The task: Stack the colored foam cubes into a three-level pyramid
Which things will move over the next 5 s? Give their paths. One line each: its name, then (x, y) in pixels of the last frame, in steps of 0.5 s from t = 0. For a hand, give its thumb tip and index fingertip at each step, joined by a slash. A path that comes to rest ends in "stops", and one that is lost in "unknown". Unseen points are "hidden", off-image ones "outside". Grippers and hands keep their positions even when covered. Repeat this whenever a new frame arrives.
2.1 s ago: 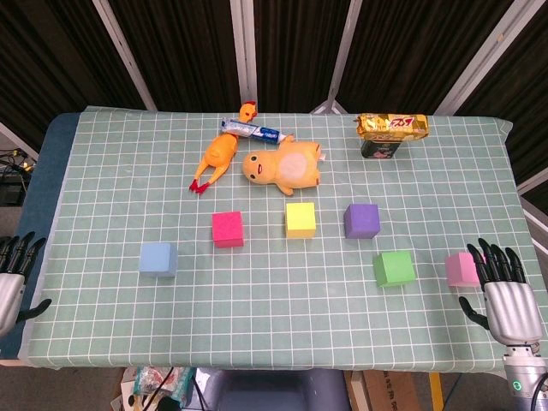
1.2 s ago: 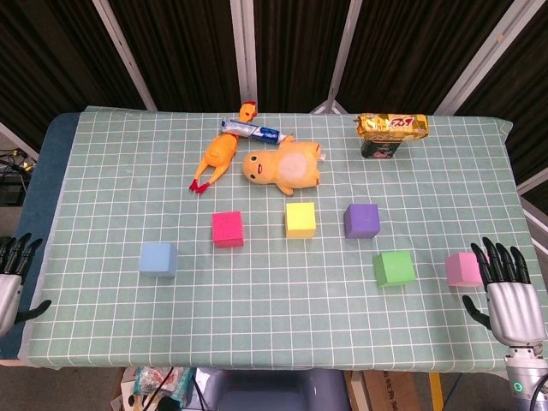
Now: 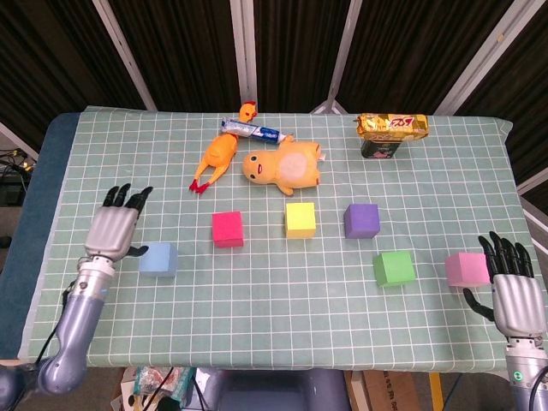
red foam cube: (228, 229) (228, 229) (228, 229) (231, 226) (237, 224) (254, 220) (262, 219) (264, 220) (268, 221) stops
left robot hand: (146, 247)/(152, 187) (195, 240)/(201, 185) (212, 243)/(220, 190) (222, 240)/(230, 193) (228, 236)/(237, 192) (244, 232)/(255, 188) (252, 230)/(263, 187) (255, 231)/(266, 188) (258, 232)/(269, 189) stops

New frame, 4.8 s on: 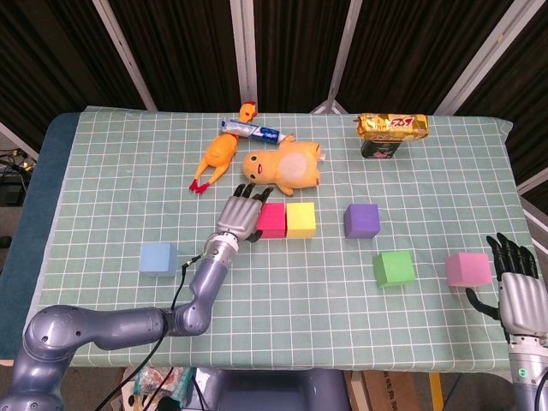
left robot hand: (261, 231)/(272, 188) (263, 230)/(274, 187) (264, 232)/(275, 189) (263, 235)/(275, 191) (260, 244)/(273, 193) (247, 236)/(261, 180) (180, 236)/(184, 174) (118, 247)/(110, 180) (101, 253)/(86, 184) (98, 250)/(82, 181) (97, 248)/(80, 179)
right robot hand: (467, 289)/(488, 236) (467, 289)/(488, 236) (467, 289)/(488, 236) (467, 289)/(488, 236) (468, 289)/(489, 236) (470, 289)/(491, 236) (471, 288)/(492, 236) (452, 277)/(467, 224) (407, 247)/(406, 194) (379, 233)/(373, 183) (370, 234)/(362, 186)

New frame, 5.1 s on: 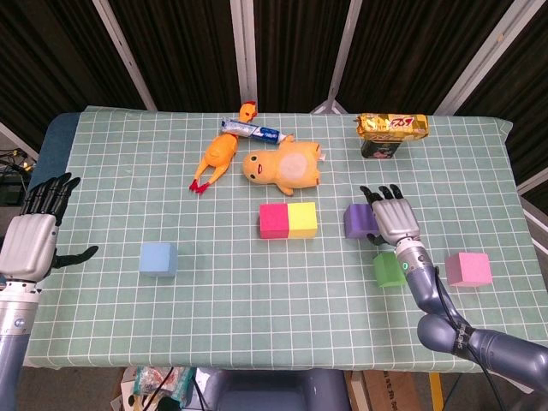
purple foam cube: (362, 221) (362, 221) (362, 221) (362, 221) (357, 219) (348, 216) (340, 217) (338, 217) stops
left robot hand: (97, 247)/(80, 179) (96, 246)/(77, 178) (95, 245)/(75, 176) (94, 244)/(74, 175) (94, 243)/(73, 174) (92, 243)/(71, 173) (90, 242)/(68, 172) stops
right robot hand: (369, 235)/(360, 187) (365, 235)/(359, 188) (362, 235)/(356, 188) (359, 234)/(354, 187) (356, 231)/(350, 184) (348, 227)/(338, 181) (340, 228)/(327, 182) (337, 228)/(323, 182) (336, 226)/(323, 180) stops

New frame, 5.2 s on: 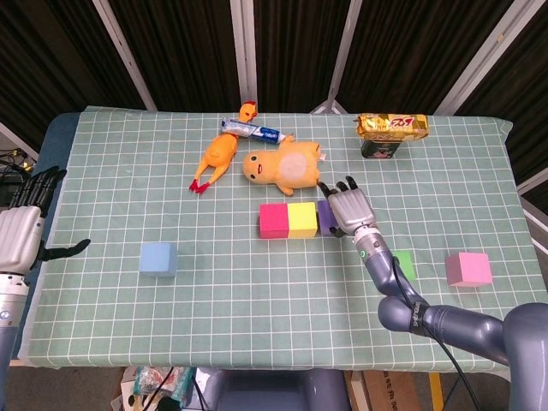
right robot hand: (331, 229)/(319, 182) (328, 229)/(315, 183) (327, 229)/(313, 184) (327, 231)/(314, 185) (328, 233)/(314, 188) (330, 236)/(316, 192) (349, 240)/(336, 193) (374, 250)/(362, 203) (372, 259)/(359, 212) (365, 259)/(352, 213) (360, 259)/(348, 214)

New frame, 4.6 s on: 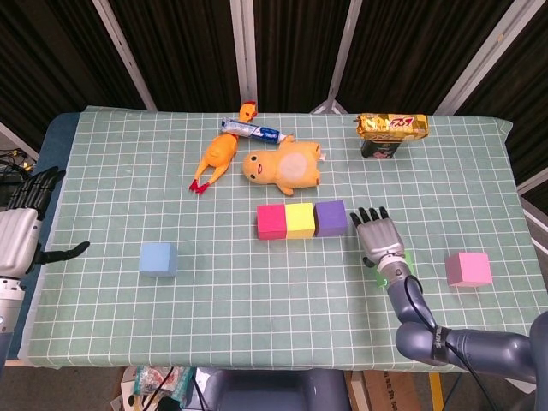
right robot hand: (364, 259)/(351, 213) (360, 259)/(347, 214) (358, 261)/(345, 216) (357, 262)/(344, 217) (357, 262)/(343, 217) (360, 258)/(346, 211) (375, 263)/(359, 213) (390, 276)/(374, 226) (400, 288)/(384, 239) (398, 286)/(384, 238) (389, 280)/(375, 232)

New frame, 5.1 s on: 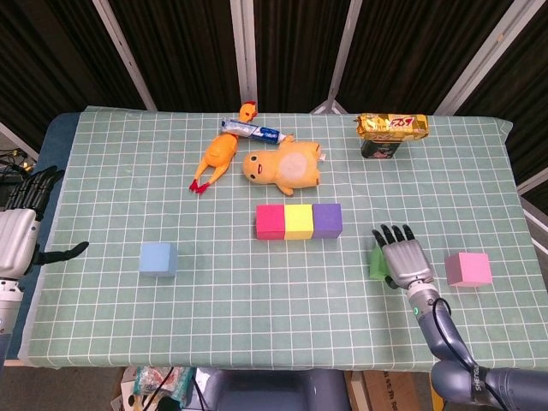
green foam cube: (390, 264) (390, 264) (390, 264) (388, 260) (379, 246) (359, 218) (325, 206) (325, 211) (324, 210) (321, 211) (319, 212)
right robot hand: (387, 278)/(373, 230) (386, 280)/(376, 231) (386, 279)/(379, 231) (386, 275)/(380, 225) (378, 261)/(369, 210) (360, 235)/(344, 183) (325, 221)/(305, 170) (325, 224)/(307, 176) (323, 224)/(307, 176) (320, 224)/(303, 176) (318, 224)/(301, 177)

